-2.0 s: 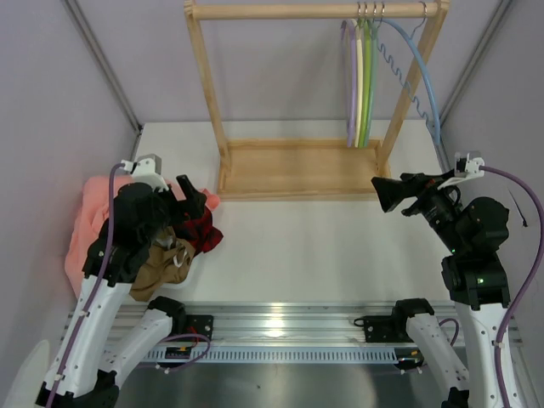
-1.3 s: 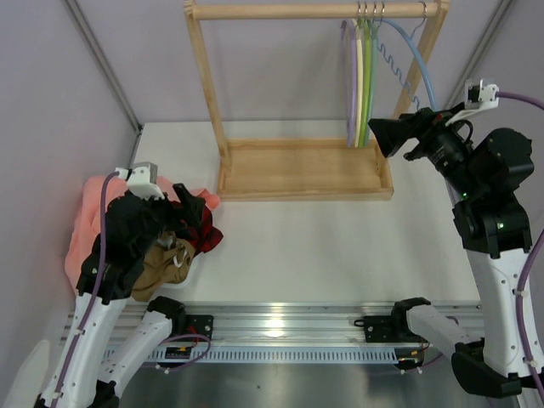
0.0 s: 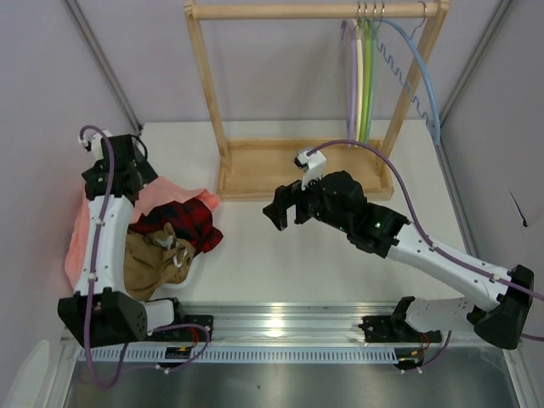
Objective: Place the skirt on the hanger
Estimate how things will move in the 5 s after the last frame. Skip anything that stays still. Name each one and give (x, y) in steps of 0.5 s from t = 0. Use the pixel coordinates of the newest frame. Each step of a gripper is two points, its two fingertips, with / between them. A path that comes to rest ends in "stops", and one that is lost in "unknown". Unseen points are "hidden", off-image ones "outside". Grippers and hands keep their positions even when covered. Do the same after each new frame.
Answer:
pink skirt: (126, 223) (126, 223) (127, 213) (177, 198) (213, 210) (225, 219) (228, 221) (232, 221) (241, 223) stops
red plaid garment: (177, 226) (177, 226) (172, 223) (195, 234) (209, 244) stops
tan garment: (156, 262) (156, 262) (155, 260) (162, 259) (174, 257) stops
white laundry basket: (143, 242) (143, 242) (143, 242) (160, 243) (178, 241) (184, 240) stops
left gripper: (154, 179)/(130, 187) (152, 184)/(143, 188) (143, 154)/(139, 156) (212, 168)/(208, 170) (255, 220)/(251, 222) (278, 260)/(273, 261) (297, 270)/(291, 274) (286, 243)/(269, 257) (208, 204)/(188, 219) (149, 200)/(131, 222) (148, 206)/(130, 230)
right gripper: (265, 210)/(281, 229) (289, 199)/(304, 219) (304, 189)/(316, 208) (349, 193)/(357, 215) (365, 209)/(374, 233) (338, 221)/(352, 242) (308, 227)/(325, 242) (318, 228)/(327, 239) (338, 220)/(348, 232) (307, 217)/(323, 232) (242, 173)/(251, 187)

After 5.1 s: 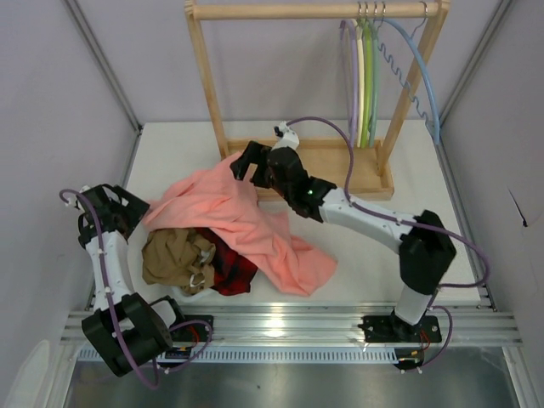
pink skirt: (240, 224) (240, 224) (244, 222) (265, 194) (367, 230) (362, 241) (358, 250) (356, 252) (345, 258) (340, 262) (336, 267)
red plaid garment: (212, 247) (212, 247) (212, 246) (212, 240) (212, 235) (211, 231) (207, 226) (189, 219) (177, 224) stops
white laundry basket: (184, 240) (184, 240) (184, 240) (184, 240) (184, 240) (184, 238) (183, 237) (171, 237) (159, 239) stops
left gripper: (148, 207)/(130, 231) (149, 207)/(130, 231) (149, 206)/(130, 231) (149, 204)/(130, 229) (158, 201)/(136, 221) (149, 212)/(135, 227) (139, 225)/(132, 234) (118, 253)/(108, 257) (88, 291)/(58, 285) (155, 275)/(130, 276) (222, 260)/(202, 268)
right gripper: (232, 166)/(240, 179) (233, 162)/(237, 172) (233, 154)/(236, 160) (289, 121)/(293, 125) (380, 152)/(382, 156) (372, 168)/(375, 172) (366, 181)/(369, 185) (359, 181)/(361, 185) (325, 188)/(327, 192) (323, 198)/(326, 202) (321, 208)/(324, 213)

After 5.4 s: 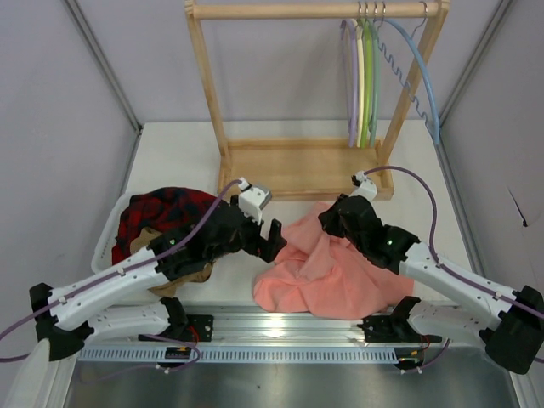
pink skirt: (332, 270) (332, 271) (330, 271) (322, 267) (323, 270) (320, 272) (310, 256) (297, 232) (306, 266) stops
left gripper: (282, 246)/(267, 260) (303, 244)/(291, 258) (306, 251)/(302, 256) (273, 252)/(269, 256) (267, 263)/(262, 267) (256, 263)/(253, 267) (243, 246)/(240, 250) (252, 210)/(245, 217) (272, 245)/(254, 264) (303, 237)/(282, 251) (318, 225)/(299, 235)
right gripper: (320, 217)/(323, 222) (322, 211)/(326, 217) (326, 208)/(332, 217) (337, 216)/(356, 234) (315, 227)/(331, 232) (295, 230)/(311, 232) (307, 198)/(310, 202) (348, 207)/(350, 212) (356, 242)/(358, 246) (339, 247)/(343, 251) (331, 250)/(337, 256)

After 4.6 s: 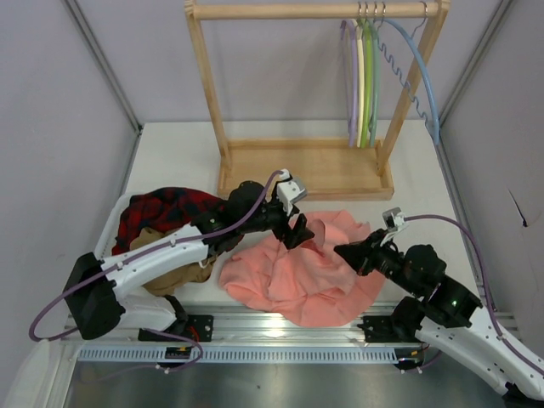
left gripper: (312, 235)/(290, 247) (315, 221)/(301, 229) (305, 216)/(300, 219) (298, 222)/(294, 223) (295, 224)/(291, 225) (295, 227)/(291, 228) (287, 227)/(283, 228) (285, 225)/(281, 226) (288, 225)/(284, 226) stops
right gripper: (335, 248)/(338, 252) (331, 247)/(340, 257) (319, 238)/(330, 256) (303, 234)/(309, 249) (305, 232)/(308, 244) (325, 232)/(328, 239) (335, 241)/(339, 246) (310, 248)/(318, 261) (293, 249)/(301, 263) (304, 242)/(308, 250) (327, 233)/(330, 240)

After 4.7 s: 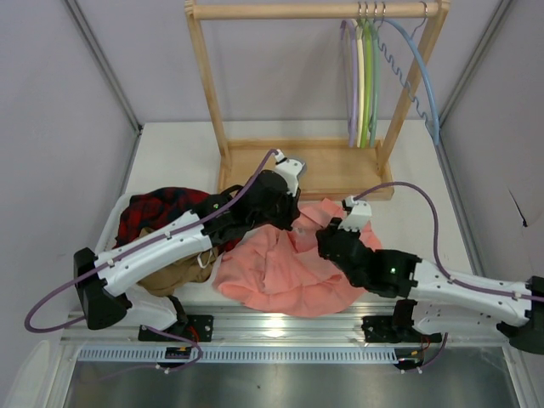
left gripper: (292, 229)/(287, 229) (292, 225)/(287, 227) (299, 224)/(287, 224) (314, 224)/(299, 236) (332, 234)/(316, 241) (328, 229)/(313, 236) (328, 226)/(314, 233) (326, 225)/(316, 231) (321, 227)/(314, 231) (310, 217)/(301, 223) (308, 219)/(295, 225)
right gripper: (317, 234)/(320, 241) (334, 233)/(337, 239) (338, 233)/(342, 239) (335, 238)/(338, 243) (337, 235)/(341, 241) stops

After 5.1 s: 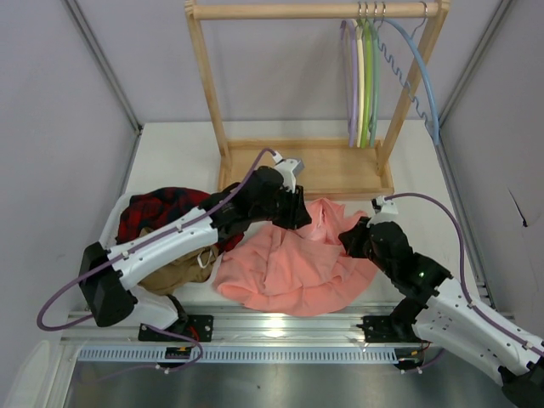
left gripper: (309, 222)/(295, 228) (323, 232)/(311, 240) (326, 226)/(316, 234) (329, 224)/(319, 232) (331, 224)/(321, 231) (324, 221)/(316, 227) (308, 211)/(301, 218) (303, 216)/(295, 220) (298, 213)/(293, 215) (296, 209)/(291, 211) (291, 211)/(286, 212)
right gripper: (339, 235)/(343, 241) (340, 235)/(343, 241) (340, 235)/(343, 241) (340, 235)/(343, 241) (340, 235)/(343, 241) (341, 235)/(344, 241) (344, 235)/(347, 241) (342, 235)/(347, 243) (328, 230)/(341, 250) (301, 231)/(320, 252) (299, 222)/(315, 245)

